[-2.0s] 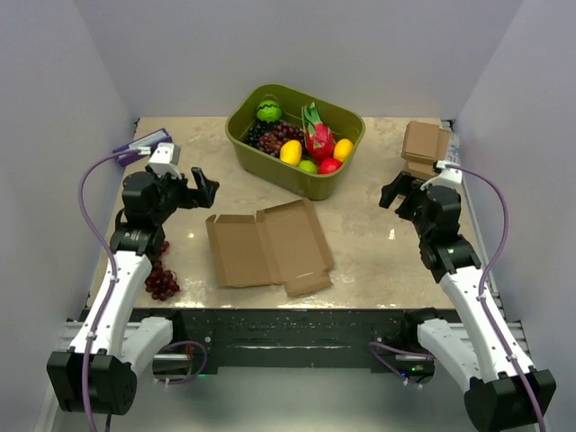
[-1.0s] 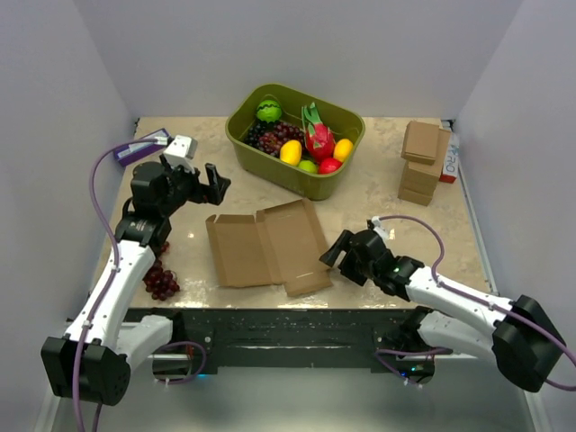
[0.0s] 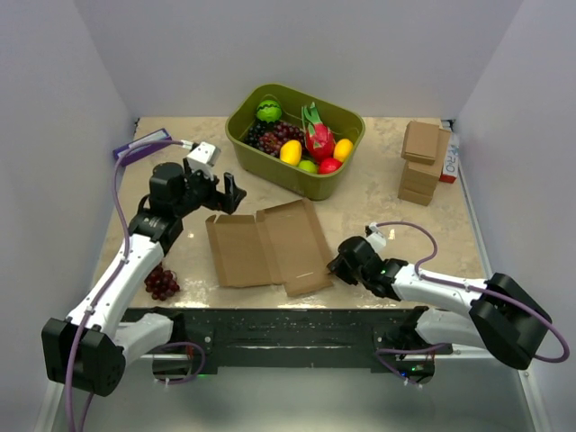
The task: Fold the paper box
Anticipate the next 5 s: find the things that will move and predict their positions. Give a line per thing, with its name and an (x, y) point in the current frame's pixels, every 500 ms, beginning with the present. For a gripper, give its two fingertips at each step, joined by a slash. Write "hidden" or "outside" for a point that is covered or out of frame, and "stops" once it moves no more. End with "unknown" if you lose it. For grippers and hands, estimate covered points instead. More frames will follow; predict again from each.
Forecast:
brown cardboard box: (270, 247) (271, 247) (268, 247) (266, 245) (268, 242) (270, 238) (274, 239) (271, 248) (275, 247) (284, 239) (284, 234)
robot's left gripper: (219, 180)/(245, 192) (226, 184)/(251, 197) (226, 185)/(251, 197) (226, 185)/(251, 197) (225, 185)/(251, 198) (220, 178)/(244, 194) (225, 179)/(247, 196) (232, 185)/(252, 197) (247, 192)/(248, 193) (242, 197)/(242, 197) (237, 200)/(237, 200)
robot's right gripper: (328, 265)/(333, 268) (332, 263)/(336, 266) (325, 260)/(330, 263) (321, 265)/(322, 266) (318, 241)/(318, 241) (316, 223)/(316, 223) (318, 225)/(318, 225) (314, 230)/(314, 230) (317, 229)/(317, 229) (320, 213)/(348, 209) (289, 203)/(304, 214)

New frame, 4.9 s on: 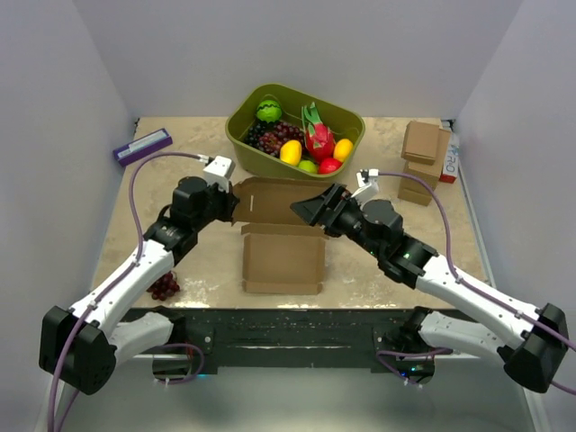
brown cardboard box: (284, 233) (286, 238) (290, 244) (293, 247) (295, 246) (298, 244) (314, 243) stops
robot's left gripper: (237, 198)/(237, 198) (242, 203)/(242, 203) (248, 204)/(248, 204) (254, 209)/(254, 209) (253, 210)/(253, 210) (254, 213)/(254, 213) (248, 214)/(264, 223) (249, 222)/(268, 230) (255, 220)/(271, 226) (262, 223)/(276, 229) (260, 223)/(280, 233)
robot's right gripper: (292, 205)/(310, 213) (284, 193)/(293, 211) (298, 191)/(302, 213) (312, 189)/(312, 211) (309, 197)/(309, 210) (305, 199)/(305, 203) (305, 206)/(305, 207) (308, 210)/(308, 210) stops

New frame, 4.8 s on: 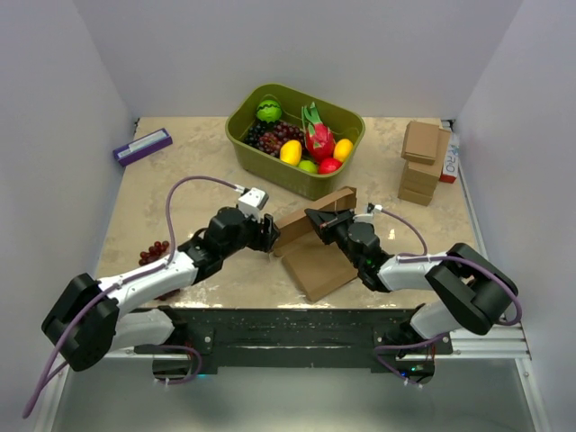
robot's left gripper: (264, 225)/(279, 232) (244, 222)/(270, 232) (229, 244)/(255, 247) (251, 241)/(267, 248) (266, 242)/(274, 248) (272, 243)/(277, 247) (275, 243)/(280, 247) (272, 239)/(277, 241) (269, 231)/(273, 233) (270, 233)/(275, 234) (277, 234)/(281, 236)

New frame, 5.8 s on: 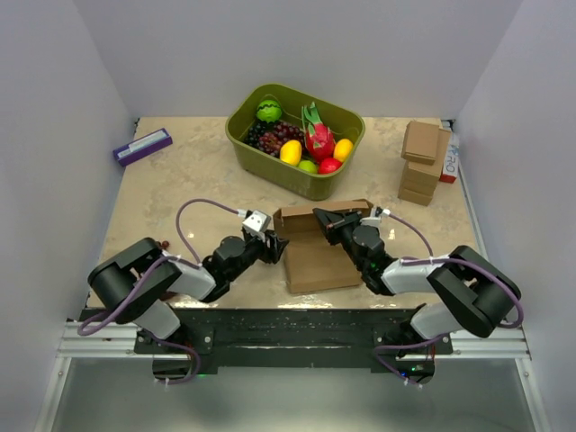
brown cardboard box: (321, 245) (320, 246) (320, 247) (320, 246) (321, 245) (321, 245) (322, 245) (321, 246) (318, 246) (312, 246) (304, 245)
robot's left gripper: (274, 230)/(288, 238) (259, 236)/(276, 243) (246, 236)/(263, 242) (271, 226)/(280, 233) (278, 224)/(285, 230) (280, 224)/(288, 230) (283, 222)/(291, 227) (284, 218)/(288, 220) (283, 216)/(286, 217) (283, 215)/(286, 216) (272, 214)/(274, 214)
robot's right gripper: (314, 210)/(314, 211) (312, 213)/(312, 213) (313, 214)/(313, 215) (313, 215)/(313, 215) (314, 214)/(314, 214) (314, 213)/(314, 213) (316, 213)/(316, 213) (316, 213)/(316, 213) (316, 215)/(316, 215) (317, 217)/(317, 217) (333, 204)/(349, 218)

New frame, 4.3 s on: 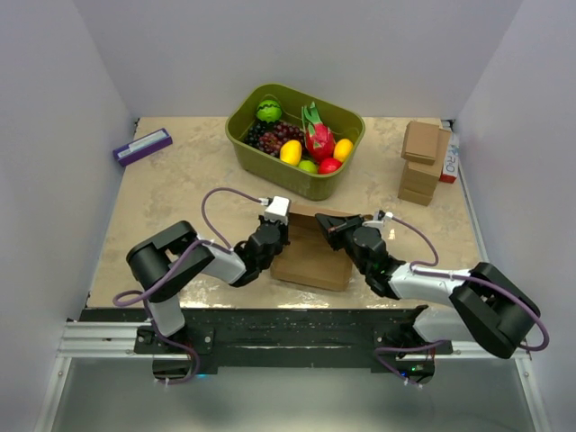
brown cardboard box: (316, 247) (307, 245) (303, 245) (301, 246) (300, 246) (298, 245) (297, 243) (296, 245) (295, 253) stops
robot's left gripper: (283, 215)/(286, 215) (279, 214)/(281, 215) (270, 215)/(272, 216) (272, 217)/(274, 218) (271, 217)/(273, 218) (267, 215)/(269, 215) (269, 210)/(271, 210) (254, 225)/(269, 228) (254, 219)/(278, 227) (239, 222)/(266, 229) (240, 210)/(260, 212)
robot's right gripper: (317, 216)/(317, 216) (321, 213)/(327, 226) (343, 216)/(367, 227) (346, 228)/(364, 230) (355, 230)/(356, 230) (351, 233)/(352, 233) (350, 233)/(351, 233) (348, 233)/(354, 233) (341, 232)/(366, 234) (343, 228)/(369, 233) (319, 222)/(338, 228)

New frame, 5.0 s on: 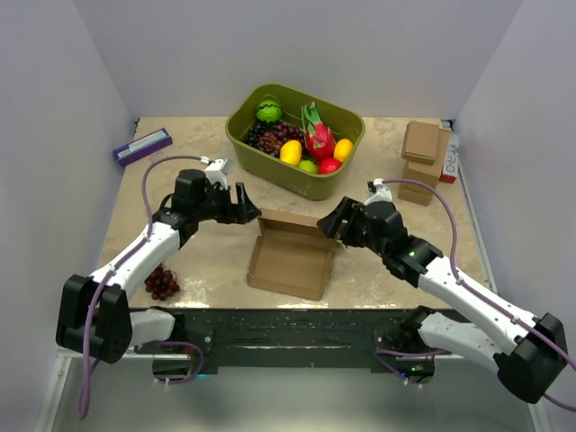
robot's left gripper: (240, 210)/(260, 212) (248, 213)/(264, 215) (254, 210)/(264, 212) (257, 210)/(265, 212) stops
robot's right gripper: (319, 222)/(338, 228) (320, 219)/(338, 226) (320, 222)/(338, 229) (316, 221)/(330, 229) (318, 220)/(322, 225) (321, 215)/(331, 226) (336, 235)/(343, 239) (338, 240)/(345, 243) (338, 237)/(340, 238) (328, 232)/(330, 232) (327, 229)/(333, 231)

